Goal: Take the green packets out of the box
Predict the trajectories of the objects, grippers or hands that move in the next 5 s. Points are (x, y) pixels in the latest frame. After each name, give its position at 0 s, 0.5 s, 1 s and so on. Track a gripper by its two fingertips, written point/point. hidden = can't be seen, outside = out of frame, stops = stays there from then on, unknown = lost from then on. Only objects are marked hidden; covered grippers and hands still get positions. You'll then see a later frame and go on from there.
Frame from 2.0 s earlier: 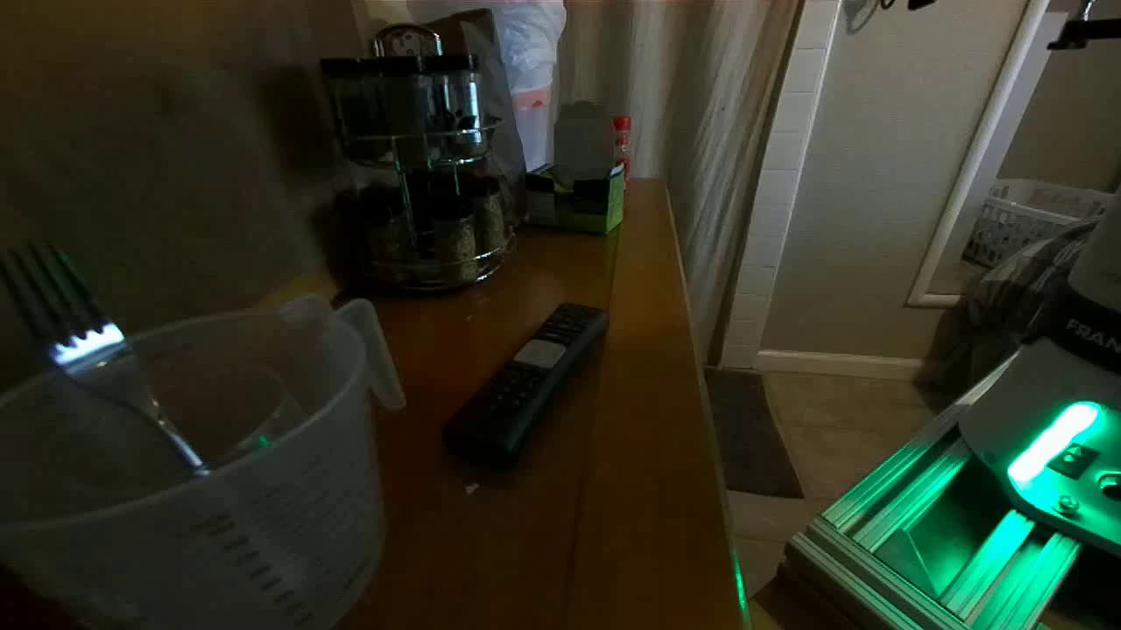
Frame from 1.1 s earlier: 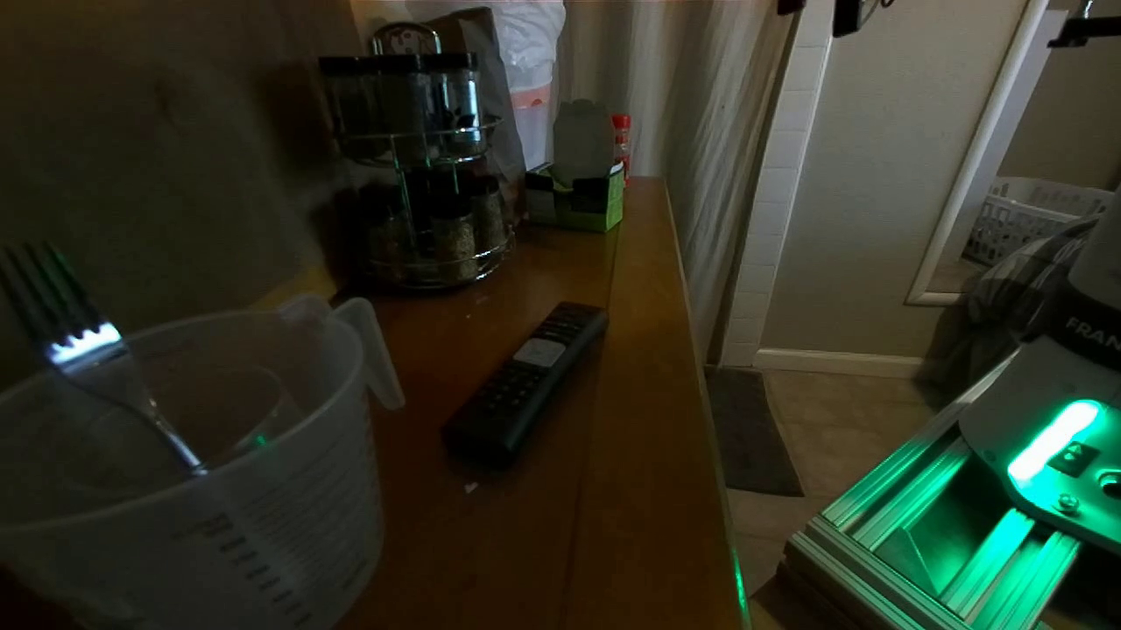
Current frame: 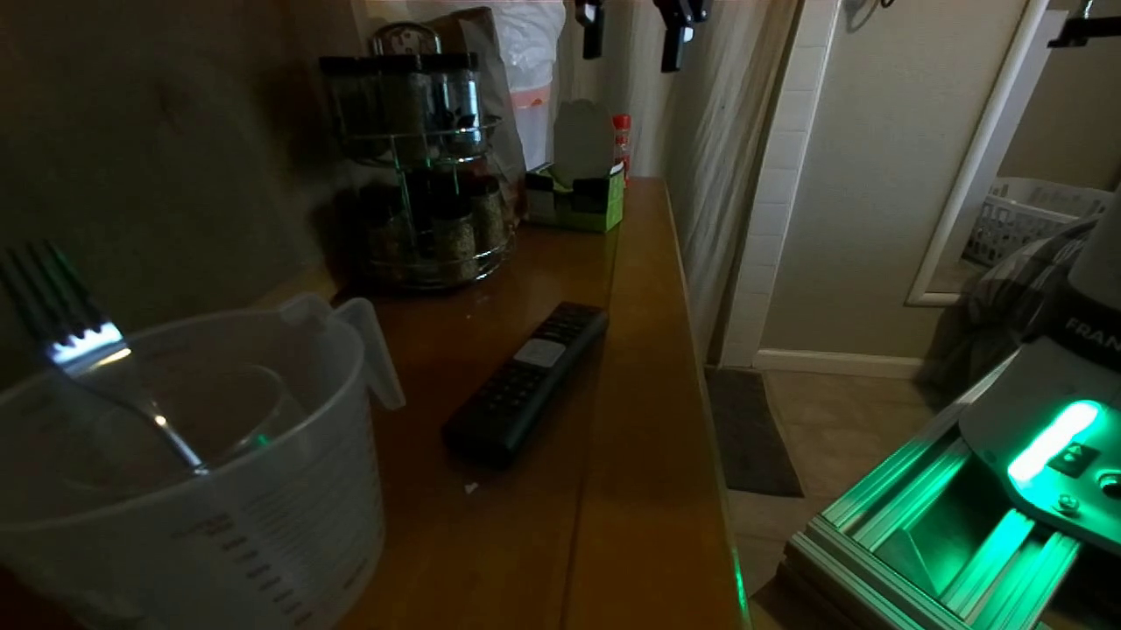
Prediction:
gripper: (669, 73)/(598, 63) (627, 103)/(552, 92) (617, 111)/(547, 97) (608, 139)/(545, 128) (585, 158)/(527, 147) (592, 151)/(535, 142) (597, 172)/(552, 164) (579, 190)/(541, 180) (571, 205)/(554, 201) (564, 198)/(563, 198) (574, 142)/(574, 142)

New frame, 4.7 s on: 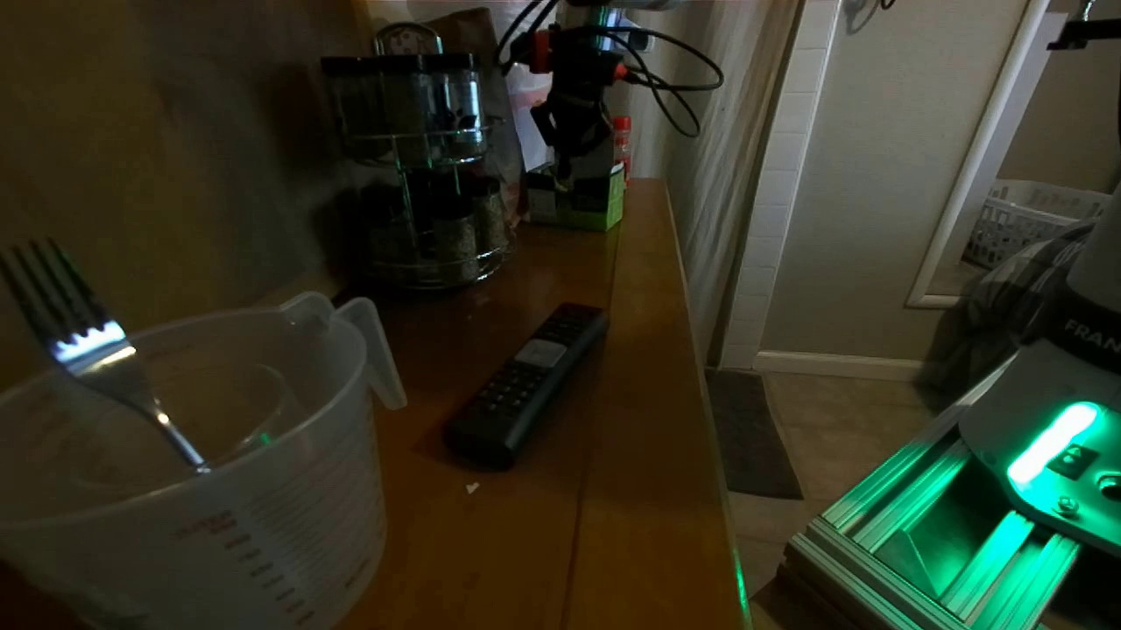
green packets: (562, 187) (562, 187) (560, 186) (559, 185) (561, 186) (565, 188) (572, 189) (578, 190) (583, 172) (586, 149) (600, 148)
gripper: (564, 177)/(564, 176) (587, 133)/(584, 133) (591, 174)/(558, 169) (580, 160)/(535, 143) (589, 172)/(547, 158) (591, 198)/(548, 187) (590, 203)/(553, 197) (571, 199)/(562, 197) (572, 180)/(572, 180) (571, 125)/(571, 125) (547, 79)/(546, 78)

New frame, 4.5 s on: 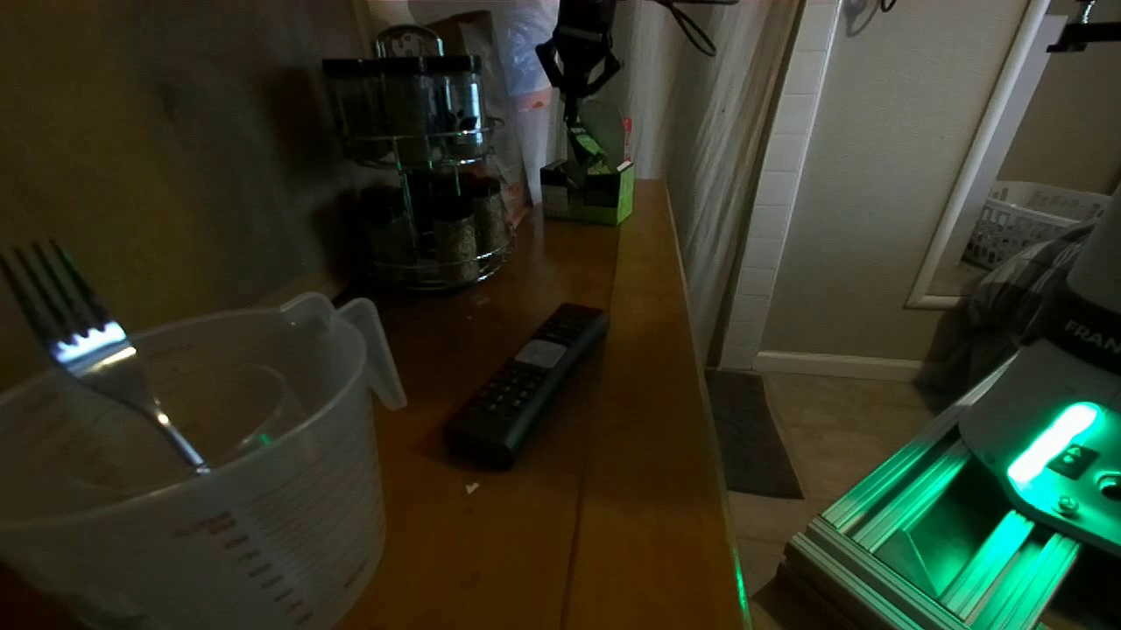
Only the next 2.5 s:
green packets: (587, 147) (600, 148) (614, 149) (625, 158) (595, 248) (579, 250)
gripper: (571, 122)/(570, 122) (546, 76)/(546, 76) (591, 62)/(590, 62) (612, 132)/(611, 132) (584, 222)/(574, 220) (587, 198)/(543, 183)

